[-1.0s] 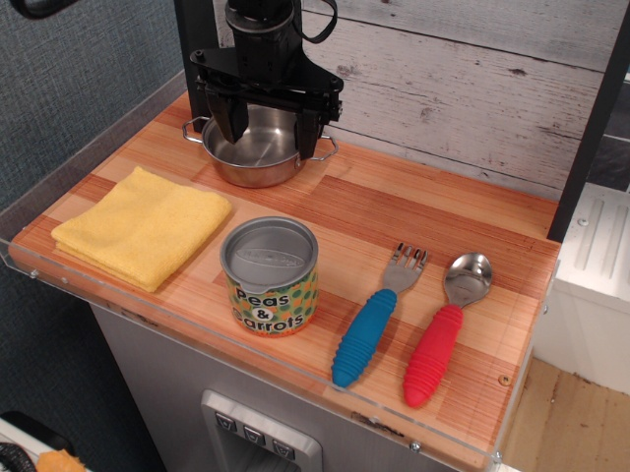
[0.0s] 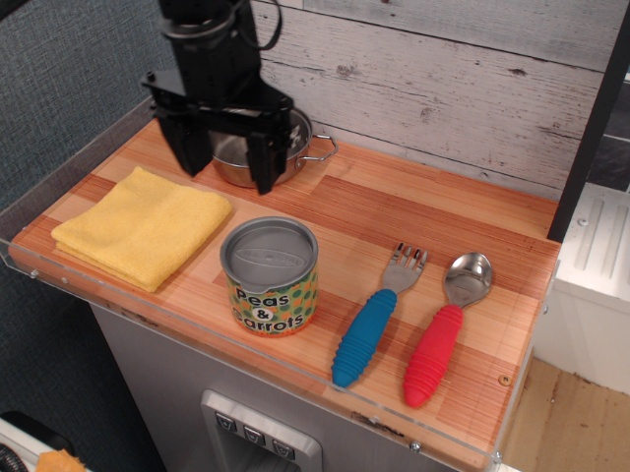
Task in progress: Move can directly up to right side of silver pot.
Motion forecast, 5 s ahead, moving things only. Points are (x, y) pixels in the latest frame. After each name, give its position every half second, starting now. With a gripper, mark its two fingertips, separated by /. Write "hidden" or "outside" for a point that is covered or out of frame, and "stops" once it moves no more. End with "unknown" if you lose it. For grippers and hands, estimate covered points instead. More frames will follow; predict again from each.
peas and carrots can: (271, 276) (271, 276) (271, 276) (280, 273) (317, 260) (332, 229) (350, 206) (373, 192) (395, 179) stops
black robot gripper: (194, 174)/(264, 193) (182, 222)/(247, 254) (167, 261)/(229, 299) (200, 279)/(257, 321) (243, 267)/(293, 313) (262, 238)/(310, 281) (283, 214)/(329, 255) (308, 199)/(352, 239) (332, 184)/(375, 222) (317, 171)/(364, 208) (288, 152)/(341, 187)

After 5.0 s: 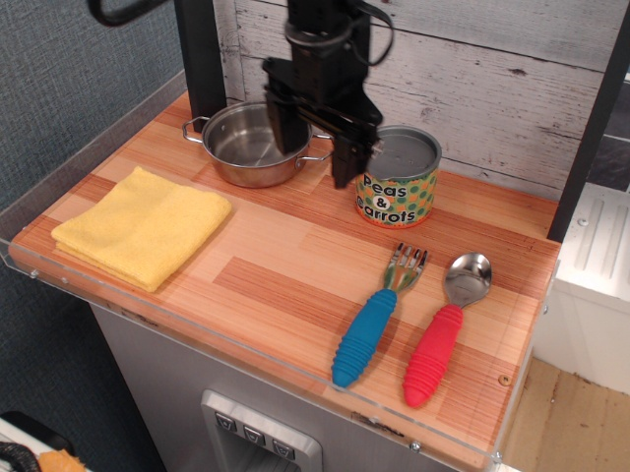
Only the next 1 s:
black robot gripper: (288, 152)/(341, 187) (206, 138)/(265, 164) (99, 133)/(167, 146)

